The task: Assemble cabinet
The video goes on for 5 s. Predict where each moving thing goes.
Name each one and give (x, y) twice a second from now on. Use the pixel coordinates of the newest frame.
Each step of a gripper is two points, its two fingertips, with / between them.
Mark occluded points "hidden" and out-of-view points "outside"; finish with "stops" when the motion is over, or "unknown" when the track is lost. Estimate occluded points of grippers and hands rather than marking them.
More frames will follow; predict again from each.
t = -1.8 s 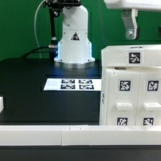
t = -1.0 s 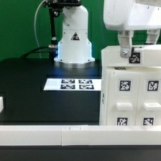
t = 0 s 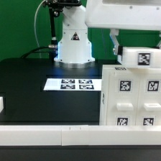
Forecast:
gripper: (122, 54)/(151, 56) (122, 54)/(151, 56) (127, 55)/(143, 57) (127, 55)/(143, 58) (122, 42)/(155, 42) (119, 43)/(160, 43) (118, 41)/(160, 39) (128, 47)/(158, 43) (136, 49)/(148, 44) (142, 53)/(133, 46) (136, 61)/(129, 53)

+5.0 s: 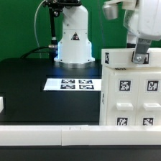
white cabinet top: (136, 57) (133, 58) (132, 58) (131, 59) (130, 59) (134, 60) (135, 60) stops
white cabinet body with doors: (135, 100) (132, 99) (130, 99) (129, 99) (129, 99) (134, 99) stops
gripper: (136, 61)/(129, 53) (130, 60)/(130, 54) (121, 58)/(139, 56) (119, 56)/(145, 57) (116, 57)/(145, 59) (128, 58)/(149, 59) (134, 58)/(144, 60) (138, 59)/(144, 62) (132, 45)/outside (124, 45)/outside (118, 43)/(160, 40)

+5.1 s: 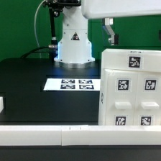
white cabinet top: (135, 60) (135, 60) (135, 60) (135, 60) (136, 60) (138, 61) (139, 61) (135, 61) stops
gripper: (117, 44)/(159, 40) (137, 47)/(158, 45) (137, 46)/(147, 45) (131, 55)/(141, 51) (131, 59)/(140, 56) (125, 58)/(147, 57) (122, 56)/(152, 59) (122, 56)/(151, 59) (128, 55)/(145, 59) (133, 56)/(137, 61) (134, 55)/(141, 62)

